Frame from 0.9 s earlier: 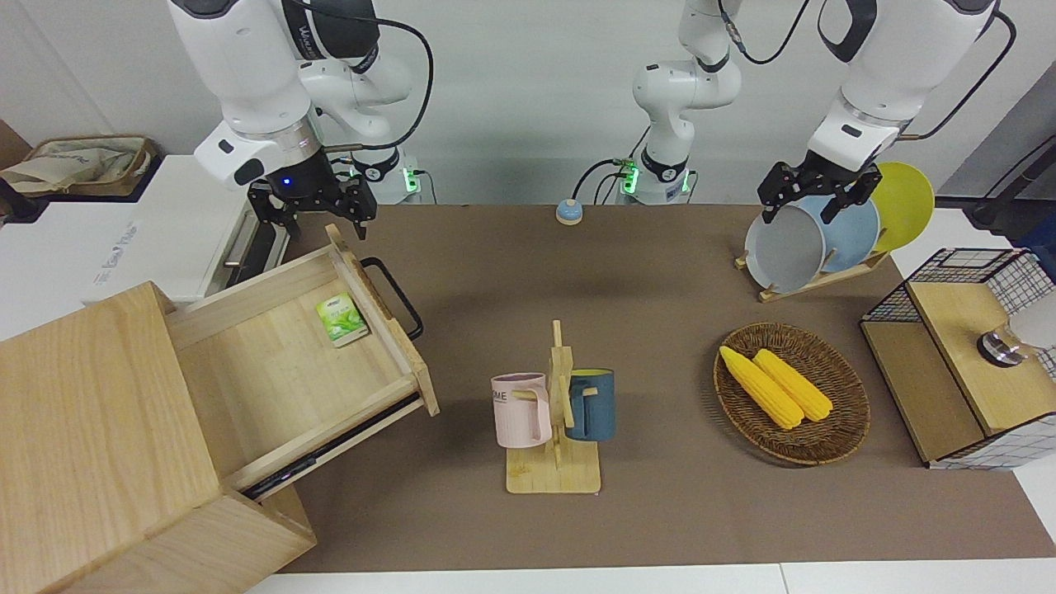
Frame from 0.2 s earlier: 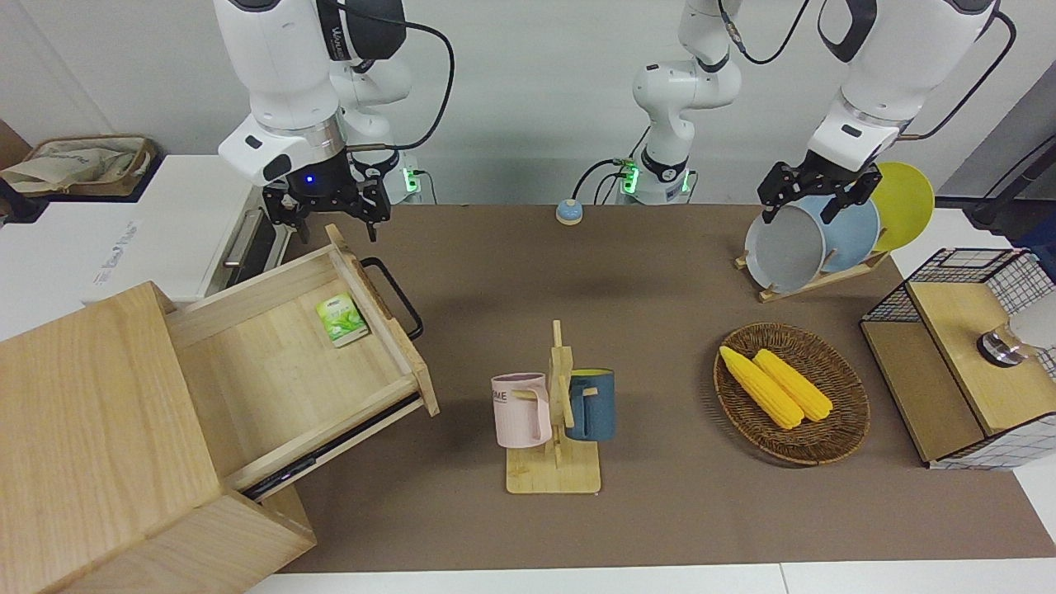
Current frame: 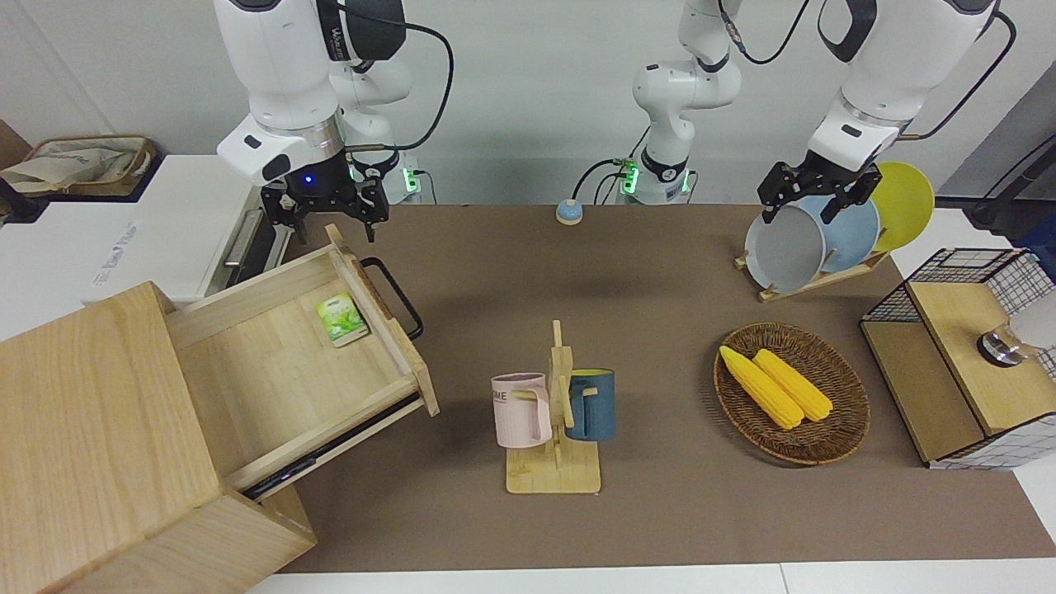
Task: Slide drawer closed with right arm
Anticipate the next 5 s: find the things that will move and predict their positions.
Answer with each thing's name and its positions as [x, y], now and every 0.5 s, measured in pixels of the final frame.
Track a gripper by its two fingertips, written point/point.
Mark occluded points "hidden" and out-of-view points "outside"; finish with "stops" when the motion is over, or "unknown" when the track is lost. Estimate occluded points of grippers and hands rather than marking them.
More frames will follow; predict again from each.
wooden drawer with black handle: [290, 373] [290, 373] [290, 373] [290, 373] [290, 373] [290, 373] [290, 373] [290, 373] [290, 373] [267, 385] [220, 409]
small green packet: [342, 318] [342, 318] [342, 318] [342, 318] [342, 318] [342, 318] [342, 318] [342, 318] [342, 318] [318, 330] [271, 352]
robot's right gripper: [307, 239]/[369, 237] [323, 244]/[355, 243] [339, 244]/[339, 244] [363, 238]/[363, 238] [418, 224]/[419, 224] [451, 221]/[452, 222] [463, 254]/[464, 254] [458, 287]/[459, 287] [438, 311]/[439, 311] [405, 328]/[405, 328] [357, 342]/[357, 342]

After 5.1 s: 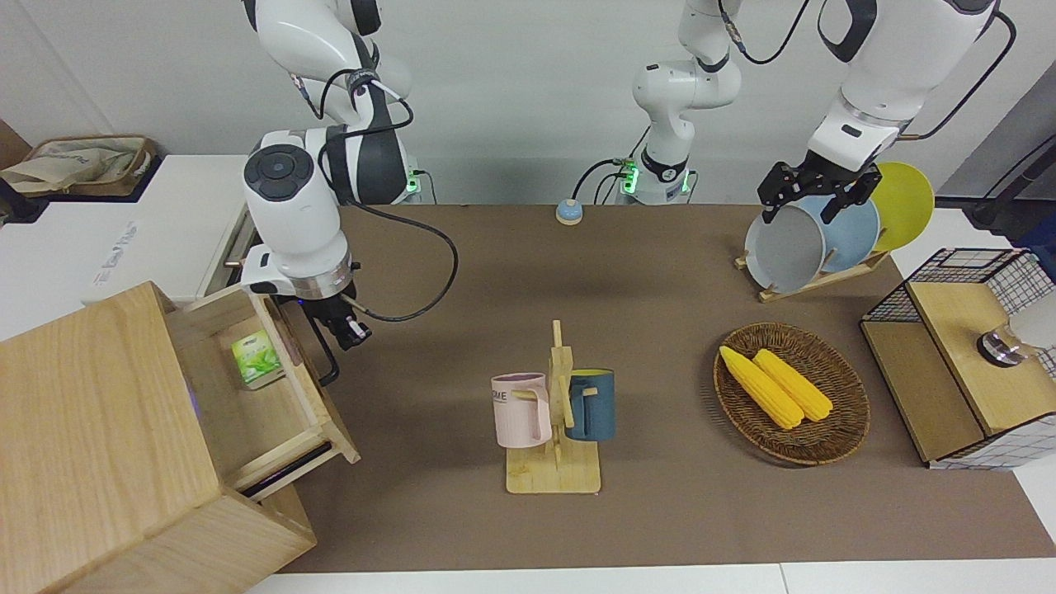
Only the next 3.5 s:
wooden drawer with black handle: [206, 416] [179, 430] [152, 444] [127, 457] stops
robot's right gripper: [348, 344]/[349, 344] [308, 354]/[309, 354] [272, 367]/[273, 368] [268, 371]/[268, 371] [348, 352]/[349, 352] [401, 290]/[402, 290] [380, 240]/[380, 240] [365, 242]/[394, 239]

